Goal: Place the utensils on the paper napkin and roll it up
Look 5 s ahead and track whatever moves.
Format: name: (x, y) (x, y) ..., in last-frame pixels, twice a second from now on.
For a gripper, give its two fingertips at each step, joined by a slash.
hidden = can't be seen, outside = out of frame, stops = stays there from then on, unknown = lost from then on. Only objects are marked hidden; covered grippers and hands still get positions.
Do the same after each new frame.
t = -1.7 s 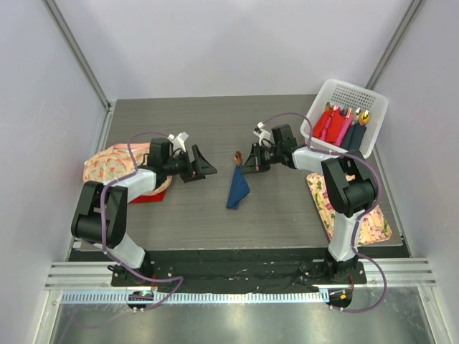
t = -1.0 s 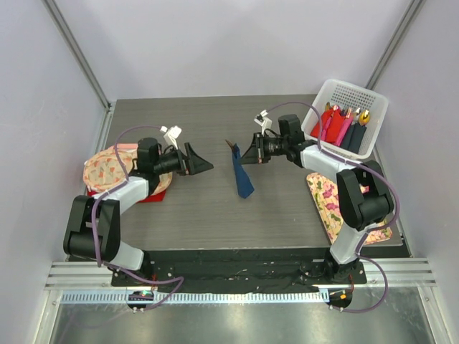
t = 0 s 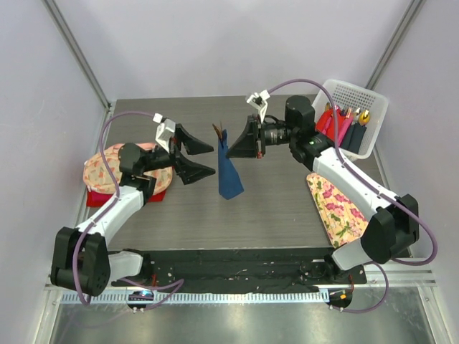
blue napkin roll with copper utensils: (228, 169) (225, 183) (224, 187) (223, 187) (222, 188) (222, 183) (217, 159) stops
robot's left gripper: (213, 148)/(215, 170) (221, 157)/(220, 180) (226, 162)/(224, 185) (225, 169)/(224, 182) (223, 176)/(222, 180) (222, 172)/(222, 173) (218, 147)/(218, 147) stops
robot's right gripper: (226, 154)/(226, 154) (218, 168)/(218, 168) (217, 171)/(217, 171) (217, 172)/(217, 172) (217, 172)/(217, 172) (220, 176)/(221, 155) (231, 163)/(241, 148) (239, 159)/(244, 153) (241, 158)/(247, 149) (239, 156)/(244, 147) (241, 160)/(241, 160)

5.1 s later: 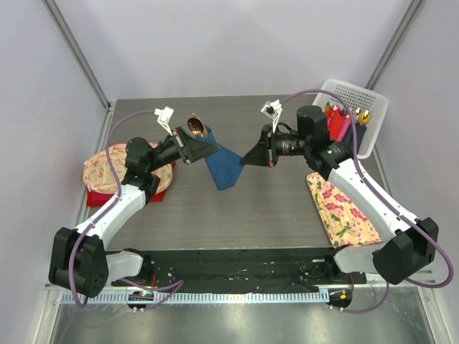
blue napkin roll with copper utensils: (218, 156) (217, 156) (217, 156) (219, 157) (220, 158) (219, 157) (218, 154) (217, 154) (218, 148) (235, 129) (235, 135)
robot's left gripper: (218, 145)/(218, 146) (222, 146)/(222, 147) (223, 147)/(224, 147) (223, 146)/(223, 146) (220, 149)/(221, 149) (221, 148)/(221, 148) (223, 145)/(223, 145) (225, 146)/(225, 146) (220, 146)/(224, 147) (209, 157)/(216, 157) (225, 161)/(230, 176)
robot's right gripper: (241, 160)/(241, 160) (231, 164)/(231, 164) (219, 169)/(219, 169) (232, 164)/(236, 160) (239, 158)/(245, 152) (223, 168)/(233, 161) (216, 170)/(221, 165) (215, 169)/(216, 168) (215, 165)/(215, 165) (228, 141)/(230, 141) (231, 147)/(233, 148)

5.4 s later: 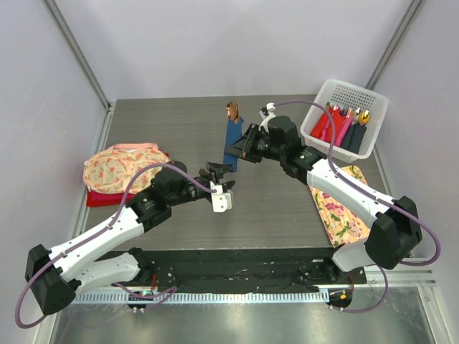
robot's left gripper: (234, 167)/(236, 182) (237, 176)/(237, 183) (229, 200)/(228, 206) (213, 148)/(221, 155) (224, 140)/(228, 142) (233, 144)/(235, 146) (235, 146)/(235, 147) stops
robot's right gripper: (227, 151)/(229, 152) (224, 156)/(226, 157) (229, 145)/(230, 146) (233, 148)/(233, 147) (229, 153)/(230, 152) (226, 157)/(227, 156) (227, 158)/(227, 157) (233, 156)/(238, 148) (235, 135)/(237, 133) (235, 136)/(237, 135) (235, 141)/(238, 139)

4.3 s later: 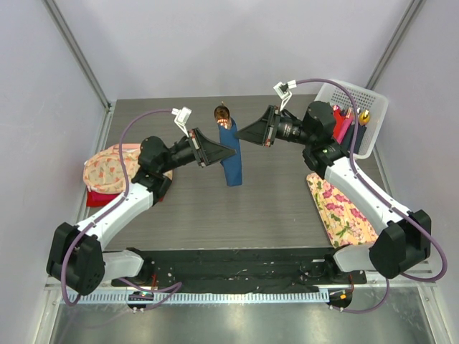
blue napkin roll with copper utensils: (229, 147) (229, 147) (229, 146) (229, 146) (228, 143) (227, 139) (228, 140) (230, 143) (232, 145) (241, 139) (270, 127)
robot's right gripper: (235, 134)/(236, 133) (236, 139)/(236, 139) (238, 144)/(238, 144) (237, 151)/(239, 149) (235, 160)/(239, 157) (234, 170)/(237, 167) (238, 148)/(242, 146) (232, 141)/(235, 141) (232, 141)/(232, 141) (236, 140)/(236, 140) (266, 123)/(267, 124)

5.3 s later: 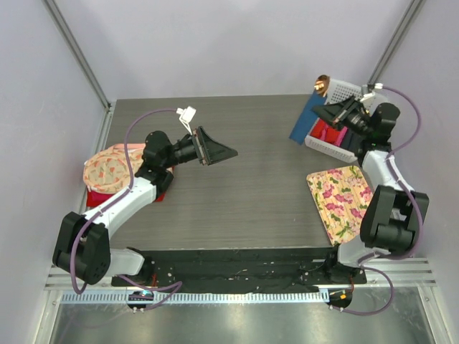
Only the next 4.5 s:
blue napkin roll with copper utensils: (308, 112) (333, 106) (329, 115) (325, 117) (326, 119) (325, 123) stops
robot's left gripper: (232, 150)/(237, 151) (231, 153)/(236, 154) (228, 154)/(234, 153) (228, 156)/(234, 153) (228, 156)/(233, 152) (227, 155)/(233, 152) (227, 155)/(232, 151) (227, 156)/(232, 153) (211, 136)/(226, 135) (161, 139)/(182, 135)
robot's right gripper: (314, 109)/(314, 109) (339, 103)/(339, 103) (331, 115)/(331, 115) (327, 115)/(327, 115) (328, 119)/(329, 119) (328, 120)/(331, 122) (325, 120)/(334, 124) (328, 116)/(338, 120) (328, 90)/(343, 97) (294, 123)/(311, 126)

